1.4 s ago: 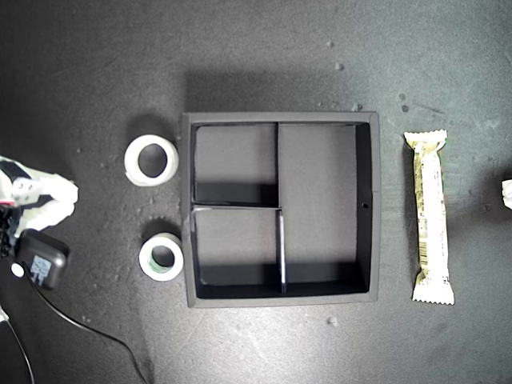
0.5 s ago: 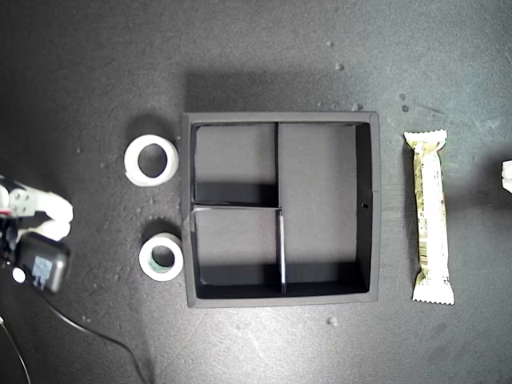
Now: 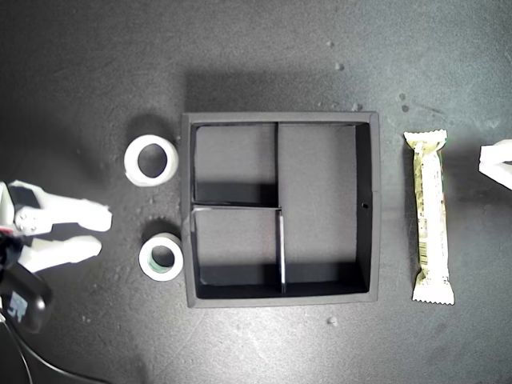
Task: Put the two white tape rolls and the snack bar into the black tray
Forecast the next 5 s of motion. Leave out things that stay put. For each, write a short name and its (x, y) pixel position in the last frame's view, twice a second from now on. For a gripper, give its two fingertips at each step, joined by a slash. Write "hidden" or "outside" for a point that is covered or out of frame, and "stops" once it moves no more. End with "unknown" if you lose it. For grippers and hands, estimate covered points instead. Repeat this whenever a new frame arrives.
larger white tape roll: (151, 161) (151, 161) (151, 161) (150, 157) (136, 157) (148, 161) (189, 160) (224, 159) (237, 162) (226, 162) (219, 162)
yellow-green wrapped snack bar: (430, 217) (430, 217) (430, 217) (430, 217) (430, 217) (438, 216) (438, 247) (403, 275) (359, 269) (320, 236) (294, 217)
left gripper: (110, 219)/(100, 246) (130, 195)/(114, 226) (149, 171)/(128, 206) (157, 156)/(136, 191) (141, 161)/(127, 186) (152, 170)/(140, 192) (196, 170)/(183, 190) (231, 168)/(219, 188) (244, 169)/(230, 193) (214, 156)/(192, 189) (186, 174)/(160, 209)
right gripper: (482, 152)/(480, 166) (472, 171)/(479, 189) (463, 190)/(478, 212) (459, 205)/(478, 227) (435, 218)/(464, 230) (415, 220)/(452, 227) (409, 254)/(447, 261) (374, 291)/(412, 295) (330, 287)/(370, 290) (339, 280)/(377, 284) (384, 267)/(412, 273)

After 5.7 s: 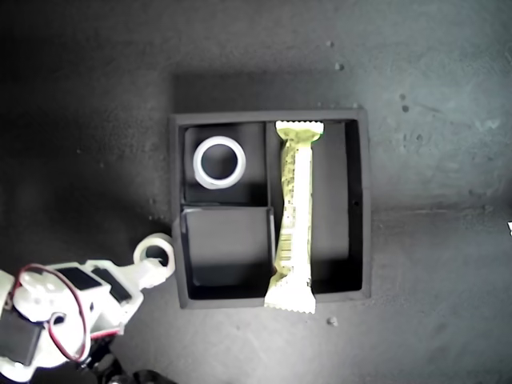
smaller white tape roll: (154, 257) (154, 257) (149, 255) (142, 259) (177, 268) (233, 268) (214, 263) stops
left gripper: (164, 270)/(138, 293) (163, 262)/(142, 291) (156, 260)/(142, 284) (147, 265)/(139, 283) (182, 271)/(173, 293) (242, 267)/(230, 291) (242, 248)/(214, 284) (137, 236)/(118, 269) (54, 193)/(47, 209) (62, 196)/(57, 211) (71, 199)/(67, 213)
right gripper: (509, 227)/(510, 241) (507, 231)/(510, 241) (506, 231)/(510, 242) outside outside (479, 204)/(481, 218) (485, 200)/(486, 214) (502, 194)/(503, 209) (506, 188)/(507, 202) stops

